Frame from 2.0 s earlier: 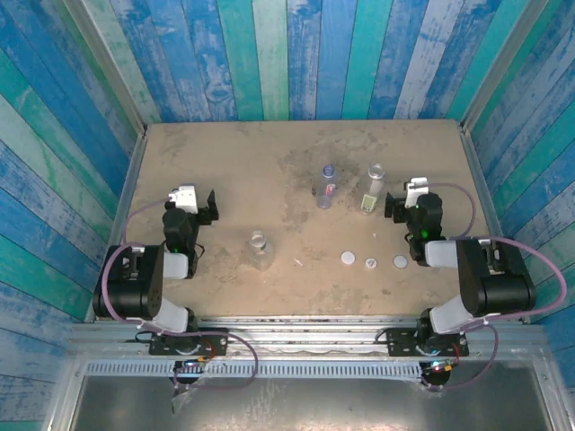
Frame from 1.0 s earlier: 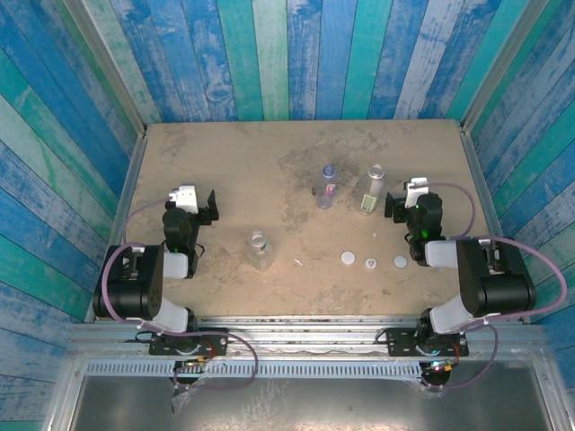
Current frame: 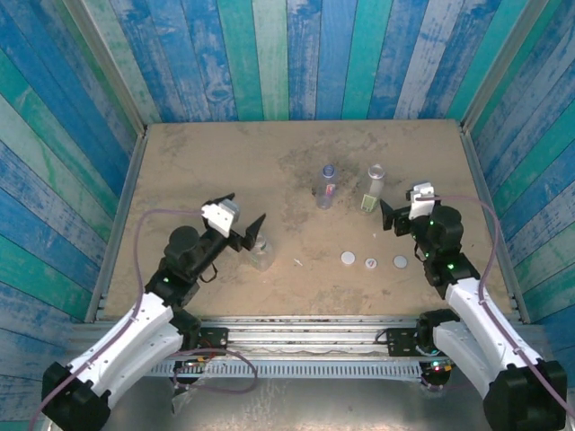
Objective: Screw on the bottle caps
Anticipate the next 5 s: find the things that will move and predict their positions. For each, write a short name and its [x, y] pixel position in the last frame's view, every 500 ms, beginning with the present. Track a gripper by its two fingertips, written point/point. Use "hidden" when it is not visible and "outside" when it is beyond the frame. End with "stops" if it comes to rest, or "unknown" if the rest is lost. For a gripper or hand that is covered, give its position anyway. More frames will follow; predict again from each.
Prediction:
clear plastic bottle: [261, 251] [261, 251] [261, 251] [262, 251] [270, 249] [293, 241] [303, 240] stops
robot's left gripper: [236, 196]/[264, 215] [254, 230]/[279, 250] [248, 238]/[274, 254] [255, 242]/[274, 254] [265, 245]/[278, 256] [294, 234]/[304, 247] [298, 228]/[312, 248] [297, 234]/[307, 250] [299, 233]/[309, 250] stops
robot's right gripper: [383, 201]/[416, 192] [370, 204]/[402, 192] [366, 203]/[396, 190] [365, 203]/[396, 191] [366, 201]/[397, 190] [373, 198]/[404, 194] [368, 209]/[398, 202] [359, 216]/[388, 208] [370, 217]/[402, 214] [373, 220]/[405, 220] [383, 243]/[410, 249]

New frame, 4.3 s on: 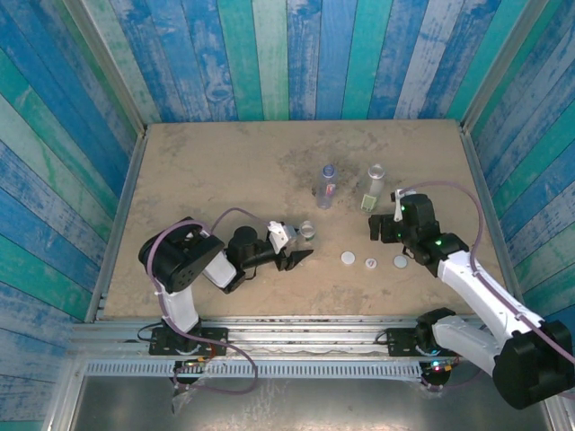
robot's right gripper: [371, 220]/[403, 219] [381, 234]/[412, 239] [389, 250]/[409, 255] [393, 259]/[408, 263] [393, 259]/[404, 262] [385, 250]/[397, 251] [355, 228]/[367, 226] [308, 222]/[319, 217] [300, 230]/[311, 224] stops

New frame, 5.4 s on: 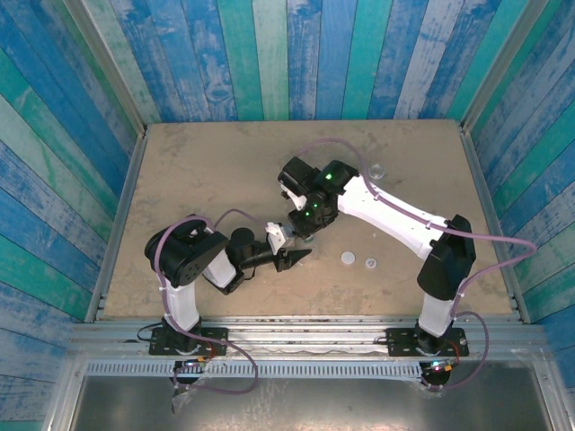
robot's right gripper: [298, 234]/[312, 225] [297, 230]/[315, 219] [306, 226]/[314, 221] [304, 224]/[310, 221] [313, 230]/[314, 230] [314, 235]/[320, 233] [309, 231]/[319, 227] [306, 226]/[315, 223] [306, 226]/[314, 223] [305, 223]/[321, 217] [299, 233]/[318, 215]

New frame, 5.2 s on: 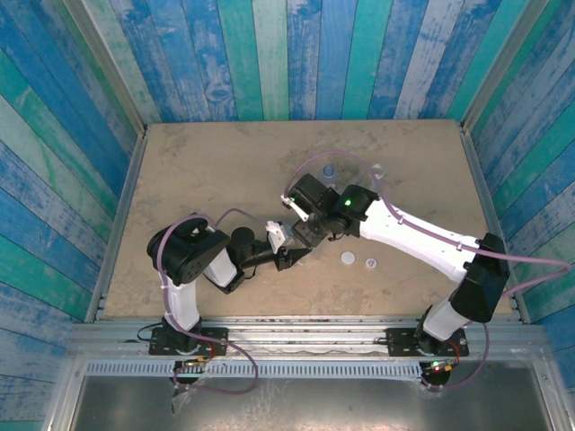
robot's right gripper: [299, 234]/[315, 217] [301, 233]/[313, 220] [301, 232]/[311, 221] [302, 231]/[313, 222] [301, 232]/[312, 223] [298, 234]/[316, 220] [306, 220]/[317, 214] [304, 223]/[312, 218] [307, 223]/[310, 221] [313, 241]/[319, 238] [317, 236]/[332, 213]

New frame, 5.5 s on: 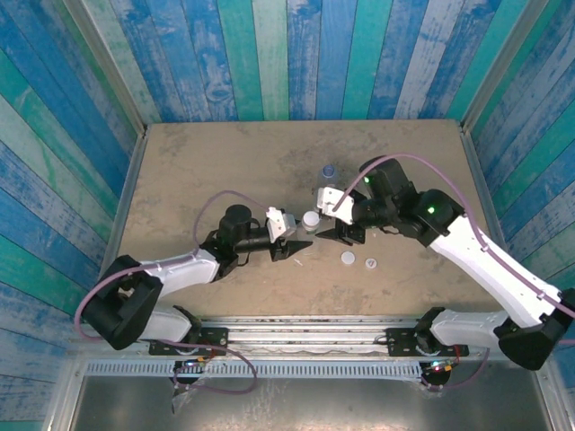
clear plastic bottle: [308, 233] [306, 236] [305, 236] [308, 224] [311, 210] [312, 214] [312, 215] [312, 213] [312, 215] [312, 220] [312, 223]
white bottle cap: [311, 218] [309, 220] [309, 220] [313, 209] [317, 195] [318, 198] [317, 199] [314, 198] [314, 200] [314, 205] [315, 208]
robot's left gripper: [307, 226]/[311, 243] [304, 226]/[309, 244] [305, 227]/[309, 244] [303, 218]/[309, 235] [310, 199]/[318, 215] [313, 207]/[318, 224] [313, 207]/[319, 227] [315, 204]/[321, 223] [314, 207]/[320, 226] [315, 213]/[319, 232] [316, 217]/[319, 236]
robot's right gripper: [317, 235]/[319, 210] [310, 233]/[310, 212] [309, 231]/[309, 215] [307, 218]/[312, 206] [312, 206]/[327, 196] [312, 211]/[328, 193] [308, 210]/[317, 199] [303, 208]/[311, 196] [307, 219]/[320, 192] [309, 217]/[313, 197] [309, 219]/[313, 198]

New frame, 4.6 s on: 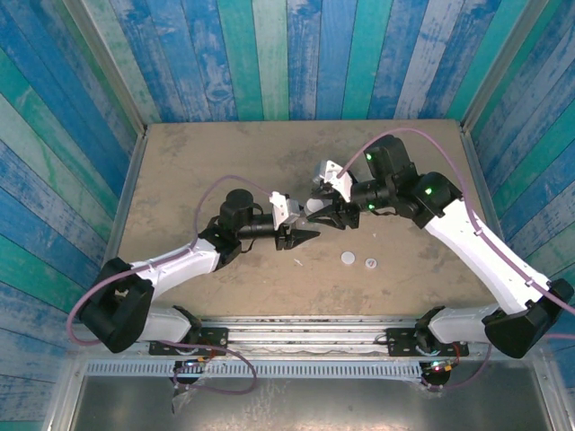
clear plastic bottle: [312, 221] [312, 224] [312, 224] [308, 203] [301, 206] [295, 210] [289, 213] [287, 215] [287, 212] [289, 197] [291, 206]
white bottle cap: [314, 206] [315, 208] [315, 208] [316, 188] hidden hidden hidden hidden hidden [310, 195] [311, 205]
robot's left gripper: [315, 214]/[319, 233] [316, 217]/[319, 236] [316, 217]/[319, 236] [309, 193]/[318, 210] [302, 184]/[313, 201] [294, 195]/[301, 216] [294, 200]/[300, 222] [295, 203]/[301, 224] [294, 199]/[300, 219] [290, 181]/[298, 200] [294, 193]/[300, 212]
robot's right gripper: [308, 218]/[312, 198] [310, 217]/[314, 198] [310, 214]/[313, 201] [309, 191]/[318, 183] [313, 199]/[331, 180] [324, 216]/[325, 185] [312, 225]/[308, 201] [308, 224]/[304, 204] [305, 217]/[305, 201] [303, 196]/[314, 190] [313, 214]/[325, 188]

